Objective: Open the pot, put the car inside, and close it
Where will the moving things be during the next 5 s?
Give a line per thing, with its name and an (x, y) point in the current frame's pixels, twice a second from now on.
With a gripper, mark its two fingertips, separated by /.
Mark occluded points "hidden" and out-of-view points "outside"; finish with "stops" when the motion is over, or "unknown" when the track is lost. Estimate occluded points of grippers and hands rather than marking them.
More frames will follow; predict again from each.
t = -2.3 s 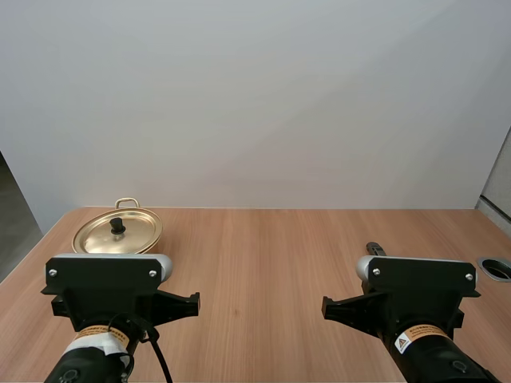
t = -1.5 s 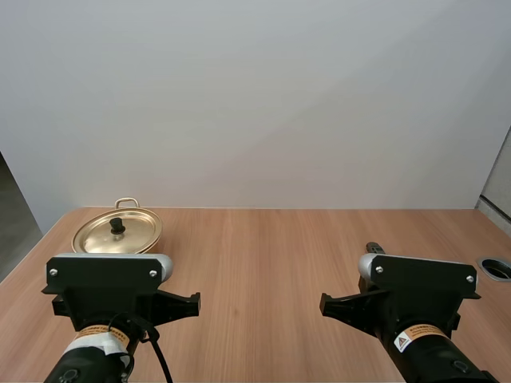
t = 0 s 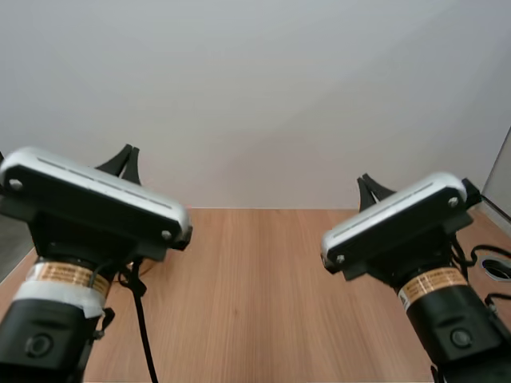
gold pot lid with black knob: hidden (117, 231) (117, 231) (117, 231) (117, 231) (117, 231) (117, 232) (118, 232) (119, 233) (105, 186) (71, 128)
robot's left gripper: (132, 154)/(132, 154) (118, 119)/(118, 119) (103, 110)/(103, 110) (84, 129)/(123, 135) (77, 172)/(125, 175) (93, 209)/(134, 211) (102, 215)/(141, 216) (104, 227)/(142, 229) (116, 227)/(131, 228) (103, 186)/(119, 187) (63, 102)/(84, 106)
robot's right gripper: (368, 179)/(368, 179) (384, 134)/(384, 134) (389, 135)/(389, 135) (392, 159)/(403, 156) (375, 174)/(420, 166) (376, 174)/(422, 165) (378, 177)/(423, 168) (380, 177)/(426, 168) (380, 177)/(426, 168) (377, 177)/(422, 169) (367, 224)/(408, 218)

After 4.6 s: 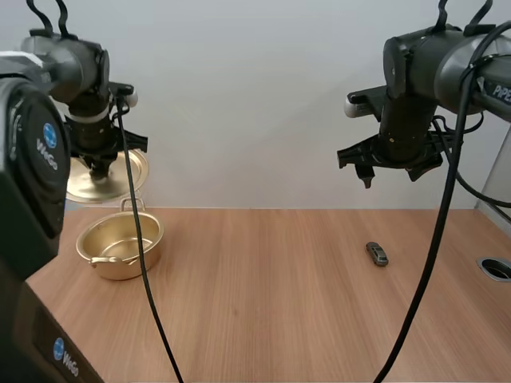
gold pot lid with black knob: (101, 175) (63, 116) (68, 127) (67, 131) (66, 130) (61, 124) (46, 105) (5, 50) (0, 29) (0, 18) (0, 14)
small dark toy car: (377, 254) (377, 254) (377, 254) (377, 254) (377, 254) (374, 251) (378, 241) (321, 175) (235, 184) (171, 194) (146, 213)
robot's left gripper: (101, 180)/(117, 181) (56, 95)/(78, 99) (60, 106)/(83, 110) (60, 110)/(82, 114) (59, 109)/(82, 113) (59, 109)/(82, 113) (31, 76)/(59, 82) outside outside outside outside
robot's right gripper: (374, 180)/(420, 172) (375, 227)/(416, 221) (373, 232)/(411, 229) (365, 256)/(401, 252) (359, 263)/(392, 259) (368, 269)/(384, 268) (371, 242)/(387, 240) (312, 169)/(328, 165) (220, 182)/(235, 177) (153, 195)/(168, 186) (128, 217)/(141, 206)

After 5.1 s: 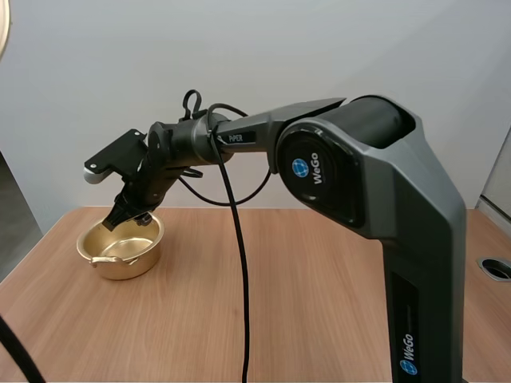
gold pot lid with black knob: (0, 13) (0, 14) (0, 15) (0, 15) (0, 22) (1, 63) (24, 143) (99, 200) (118, 204) (114, 201) (117, 215)
small dark toy car: (141, 217) (136, 224) (132, 231) (125, 239) (119, 247) stops
robot's left gripper: outside outside outside outside outside outside outside/(16, 121) (95, 182)/(114, 186) (116, 199)/(132, 201) (106, 178)/(122, 178) (113, 204)/(129, 204)
robot's right gripper: (125, 216)/(137, 205) (114, 222)/(126, 212) (117, 239)/(128, 229) (115, 234)/(127, 225) (105, 228)/(131, 208) (147, 158)/(147, 158) (241, 114)/(241, 114) outside outside outside outside

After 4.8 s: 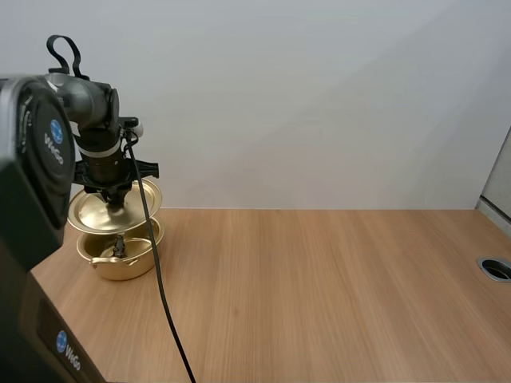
gold pot lid with black knob: (114, 206) (121, 230) stops
robot's left gripper: (109, 194)/(125, 193) (118, 221)/(133, 220) (120, 224)/(134, 223) (117, 226)/(131, 225) (108, 222)/(140, 224) (101, 201)/(138, 204) (112, 165)/(113, 165) (99, 127)/(99, 127) (111, 102)/(111, 102) (137, 87)/(137, 87) (131, 156)/(131, 156)
robot's right gripper: outside outside outside outside outside outside outside (423, 41)/(423, 41) (384, 134)/(384, 134) (371, 268)/(371, 268) (365, 276)/(365, 276)

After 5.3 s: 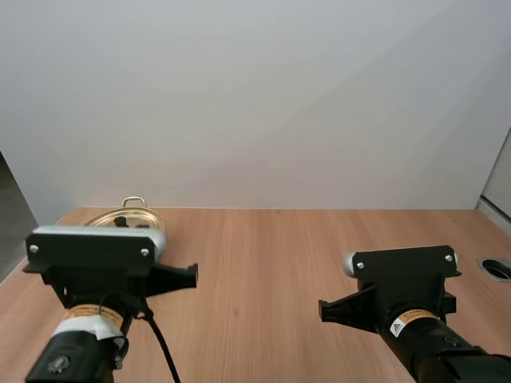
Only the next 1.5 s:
robot's left gripper: (137, 201)/(138, 201) (148, 272)/(149, 272) stops

